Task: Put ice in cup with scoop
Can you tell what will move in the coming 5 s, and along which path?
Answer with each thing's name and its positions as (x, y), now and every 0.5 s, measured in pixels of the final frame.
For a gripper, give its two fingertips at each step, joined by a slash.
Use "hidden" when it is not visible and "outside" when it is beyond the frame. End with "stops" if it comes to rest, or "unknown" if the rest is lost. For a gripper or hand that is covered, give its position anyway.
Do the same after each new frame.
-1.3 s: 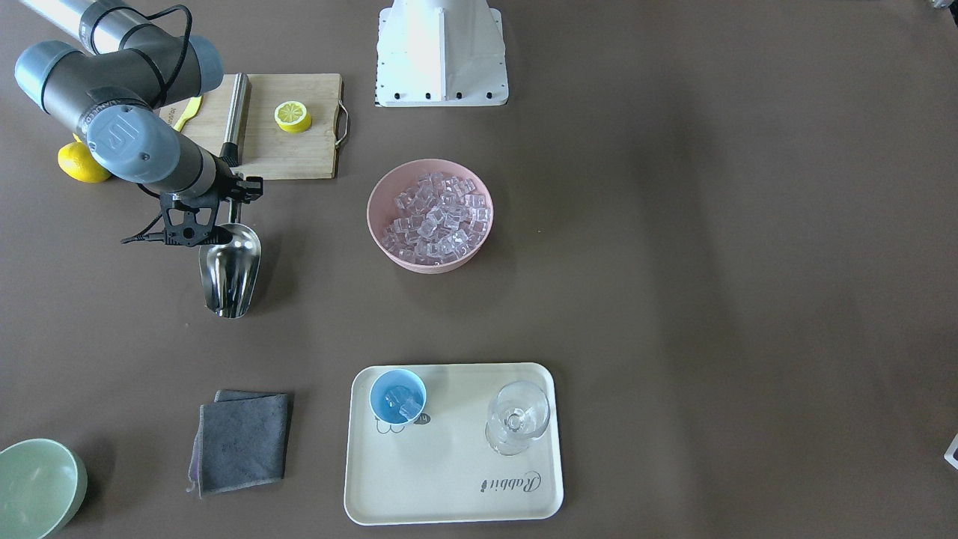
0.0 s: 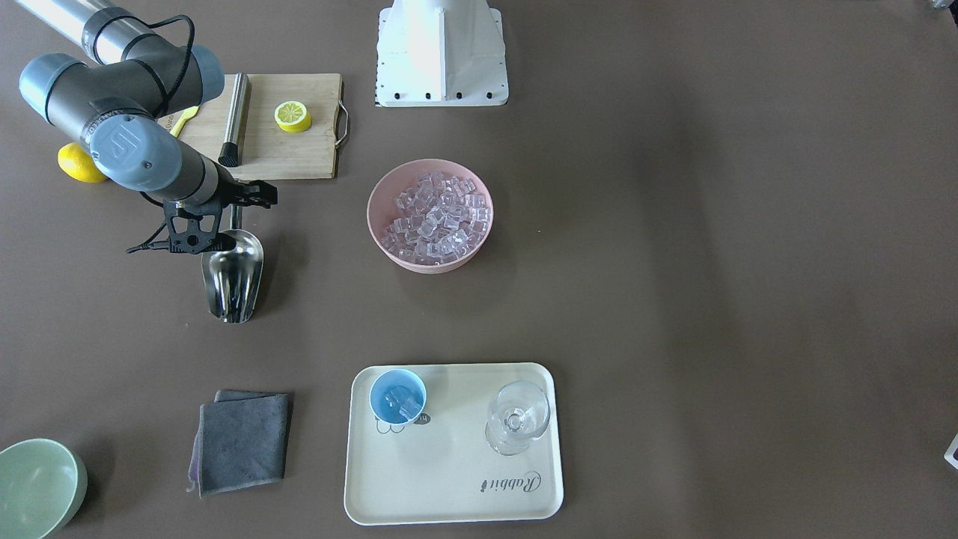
robot's right gripper: (265, 204)/(214, 206) (268, 200)/(216, 204) (250, 199)/(194, 206) (172, 220)/(108, 231) (46, 219)/outside outside outside stops

